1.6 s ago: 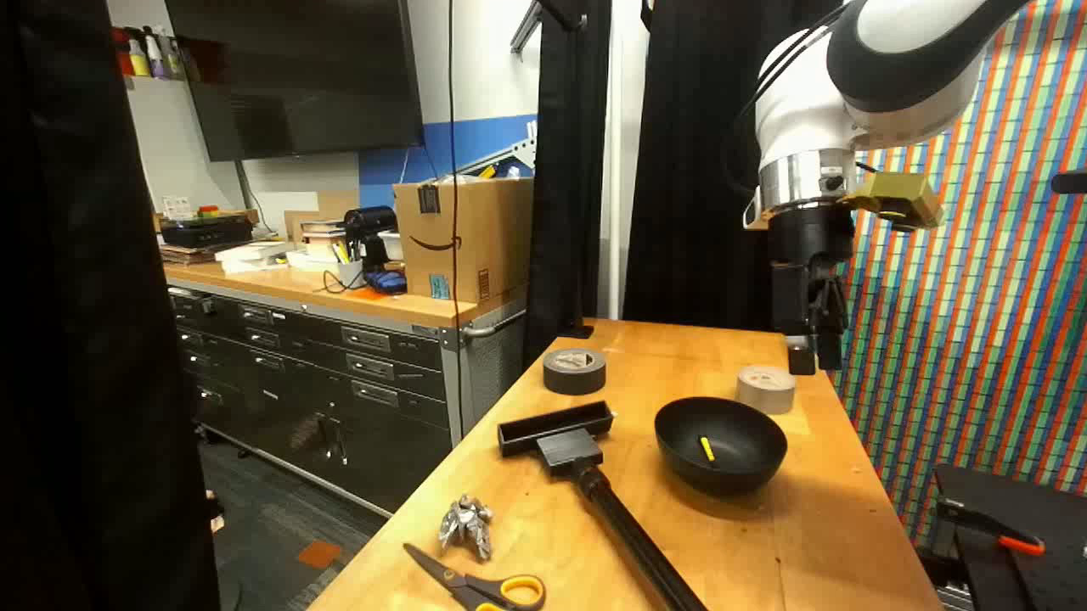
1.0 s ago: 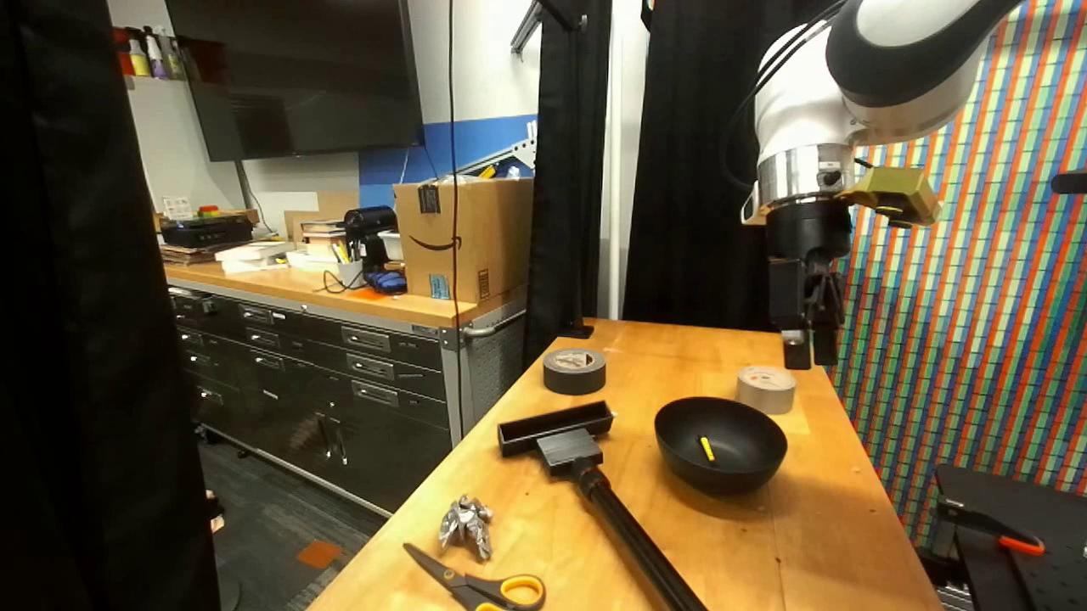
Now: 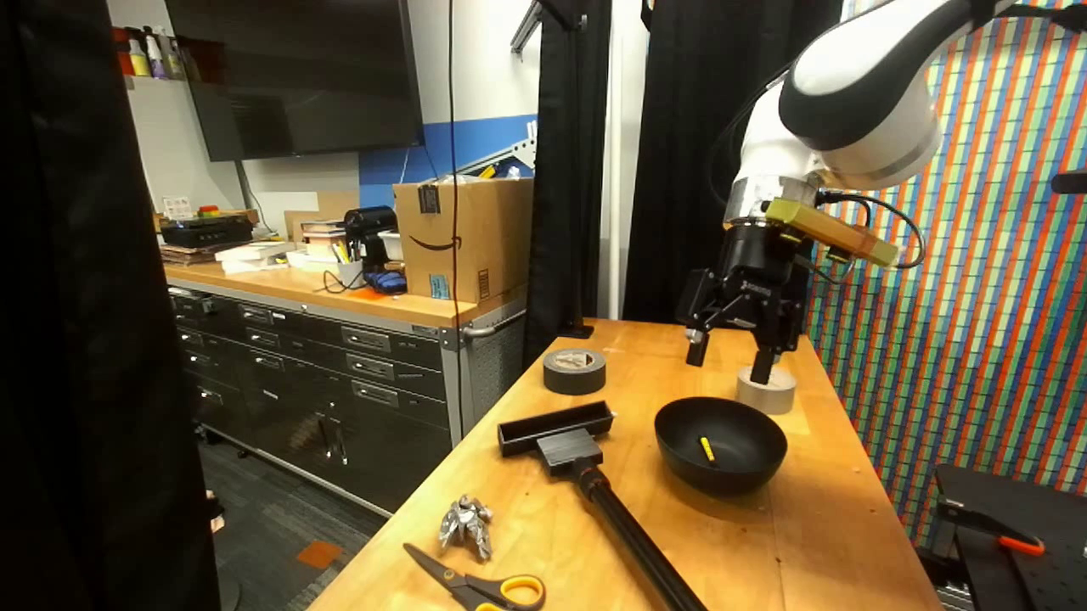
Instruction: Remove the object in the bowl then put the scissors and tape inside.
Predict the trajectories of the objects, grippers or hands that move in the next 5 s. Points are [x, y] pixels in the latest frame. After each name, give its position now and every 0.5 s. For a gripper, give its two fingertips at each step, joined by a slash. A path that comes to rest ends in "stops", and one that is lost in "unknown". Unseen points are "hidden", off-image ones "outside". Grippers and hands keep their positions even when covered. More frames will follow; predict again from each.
yellow marker: [707, 448] [707, 448] [707, 448] [707, 448] [707, 448] [707, 448] [707, 445] [710, 411] [716, 349] [710, 326] [695, 353]
gripper: [757, 383]/[698, 368] [739, 411]/[680, 400] [739, 439]/[681, 434] [743, 460]/[686, 458] [731, 465]/[688, 463] [707, 462]/[697, 461] [706, 459]/[699, 459] [707, 415]/[700, 415] [716, 343]/[709, 341] [713, 329]/[706, 327] [691, 359]/[685, 358]

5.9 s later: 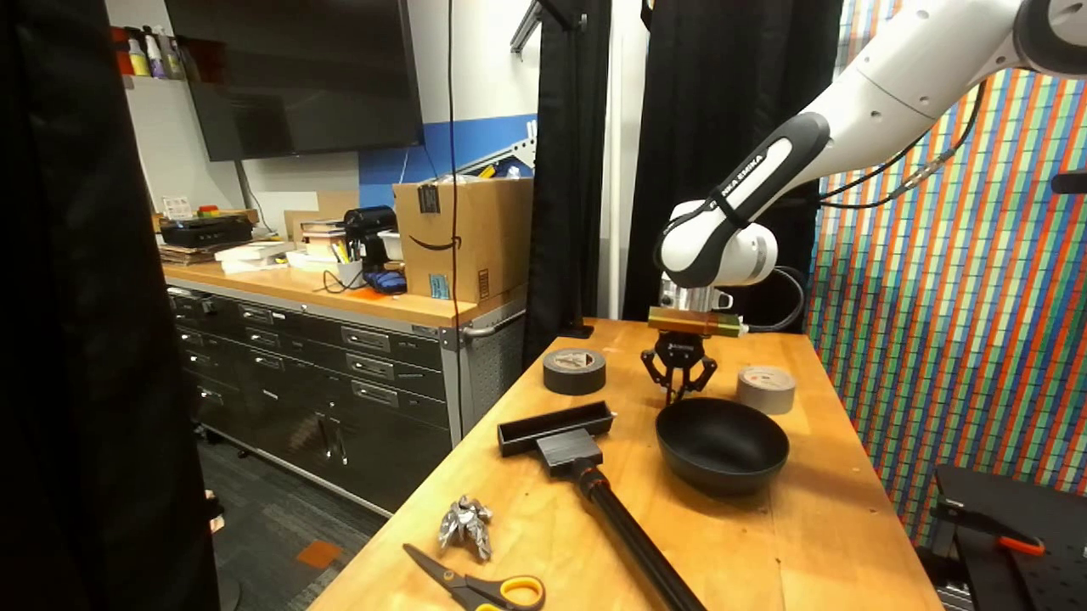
light grey tape roll: [766, 389] [766, 389] [766, 389] [766, 389] [766, 389] [766, 389] [766, 389] [766, 389] [760, 387] [751, 380] [749, 369]
gripper: [677, 408]/[671, 407] [678, 403]/[663, 401] [699, 366]/[657, 358] [736, 344]/[686, 334] [759, 369]/[706, 362] [776, 384]/[723, 377] [780, 389]/[727, 383] [768, 390]/[717, 385] [748, 396]/[713, 393] [732, 390]/[723, 389] [732, 373]/[724, 372]

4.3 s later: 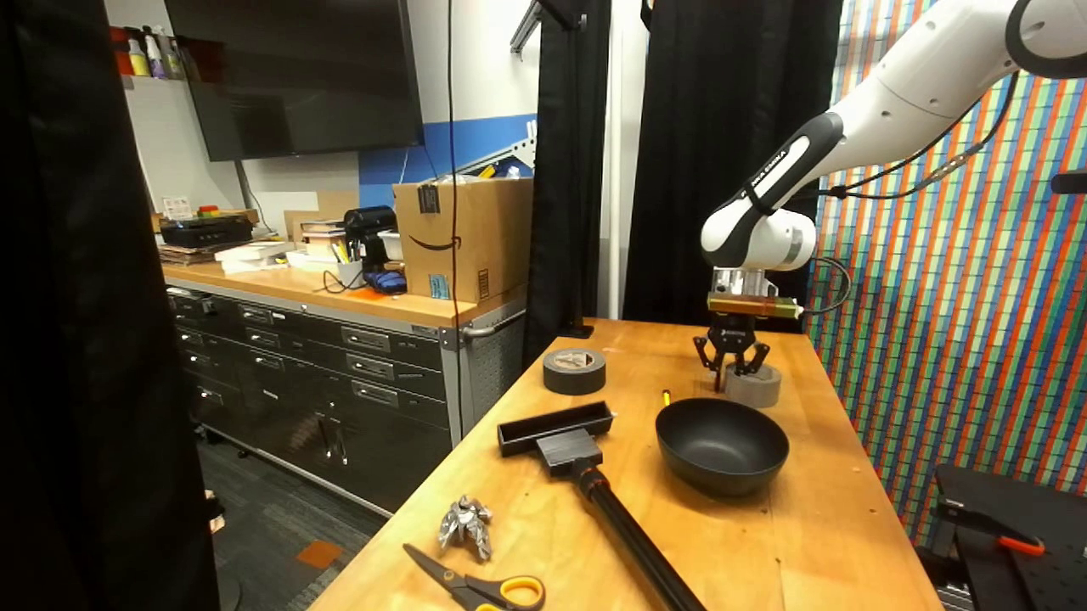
light grey tape roll: [752, 384] [749, 373] [748, 362] [748, 360] [752, 375] [756, 398] [750, 428] [731, 439] [717, 448] stops
gripper: [735, 392]/[719, 391] [731, 380]/[724, 379] [731, 362]/[723, 361] [720, 370]/[711, 370] [724, 389]/[715, 389] [732, 407]/[723, 408] [743, 423]/[721, 425] [752, 411]/[700, 417] [721, 379]/[684, 382] [723, 359]/[667, 367] [727, 399]/[681, 426]

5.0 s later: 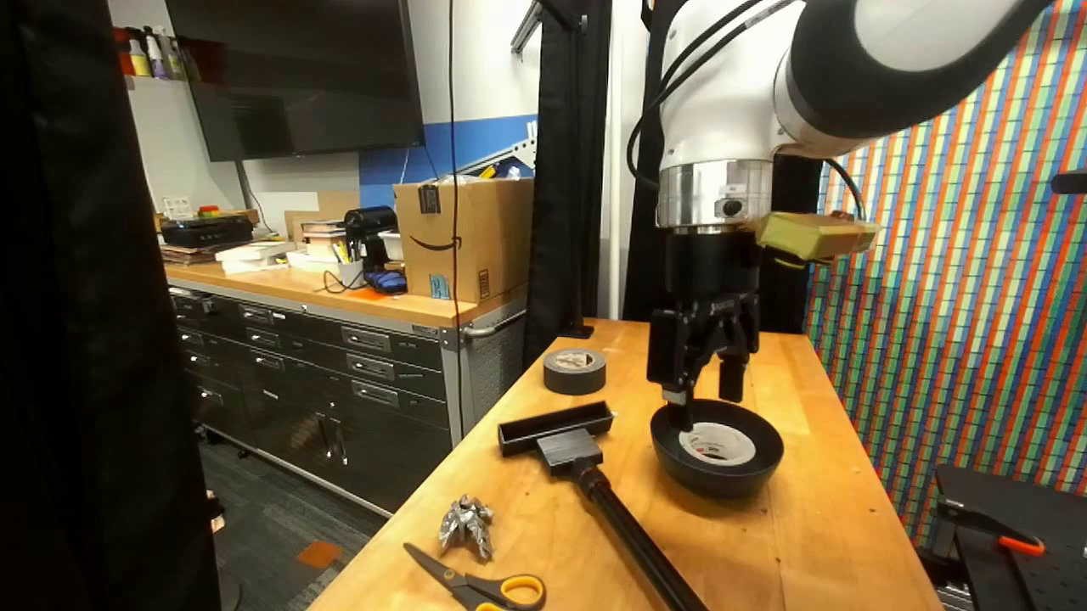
gripper: [727, 399]/[681, 426] [729, 546]/outside [604, 609]/outside [560, 551]/outside [546, 596]/outside [537, 590]/outside [531, 570]/outside [530, 574]/outside [528, 573]/outside [520, 588]/outside [522, 579]/outside

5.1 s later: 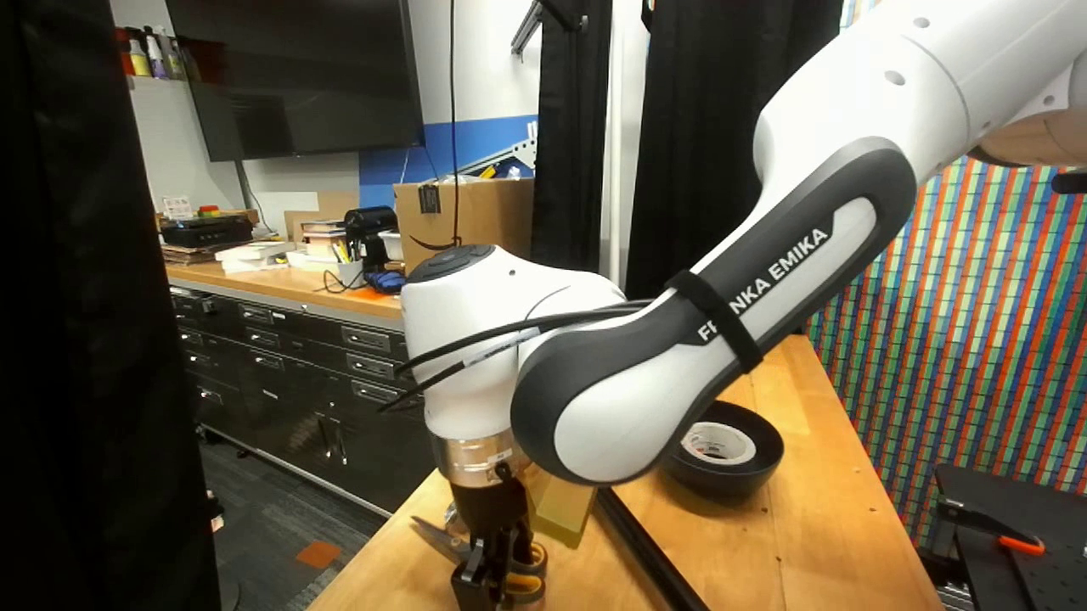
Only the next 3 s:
yellow-handled scissors: [486, 558] [515, 459] [605, 389] [684, 386] [721, 402] [725, 431] [725, 431]
gripper: [522, 565]/[504, 608] [543, 463]/[523, 492] [628, 398]/[609, 417] [711, 396]/[691, 410] [748, 408]/[727, 422] [768, 407]/[738, 429] [768, 407]/[738, 429]

